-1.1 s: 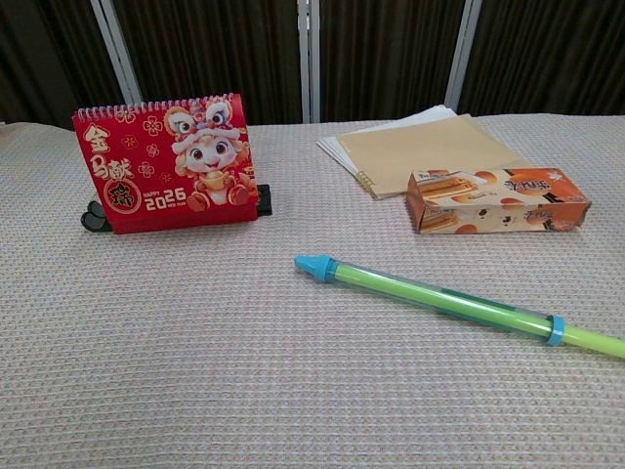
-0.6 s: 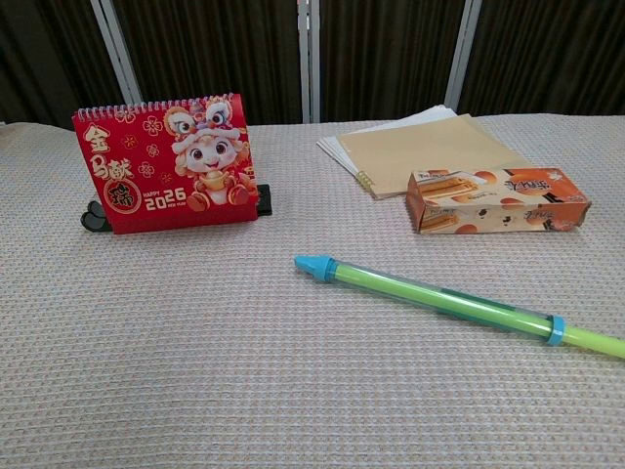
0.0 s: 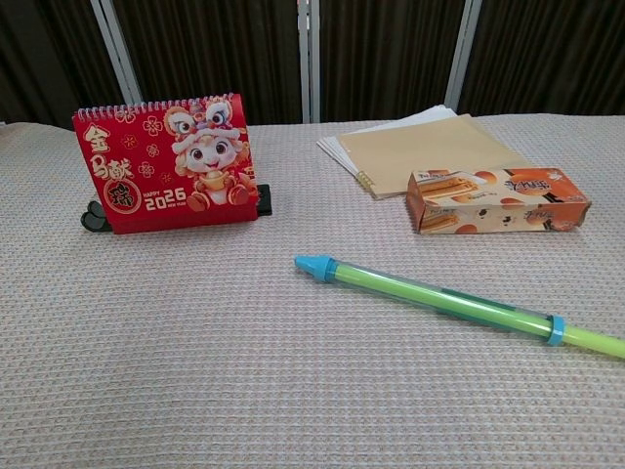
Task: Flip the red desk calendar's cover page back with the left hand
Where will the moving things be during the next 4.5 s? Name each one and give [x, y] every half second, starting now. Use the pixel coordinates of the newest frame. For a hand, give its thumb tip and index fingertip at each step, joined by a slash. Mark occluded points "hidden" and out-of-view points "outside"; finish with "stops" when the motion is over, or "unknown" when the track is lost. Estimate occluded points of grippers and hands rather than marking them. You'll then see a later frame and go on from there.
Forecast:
red desk calendar cover page: [166, 156] [166, 156] [166, 156] [166, 156] [166, 136] [166, 64] [150, 48] [157, 64] hidden hidden
left robot hand: outside outside [69, 193]/[40, 260] [92, 203]/[70, 262] [118, 190]/[100, 252] [143, 125]/[117, 189] [121, 20]/[134, 74] [130, 5]/[127, 73] [145, 25]/[133, 94] outside

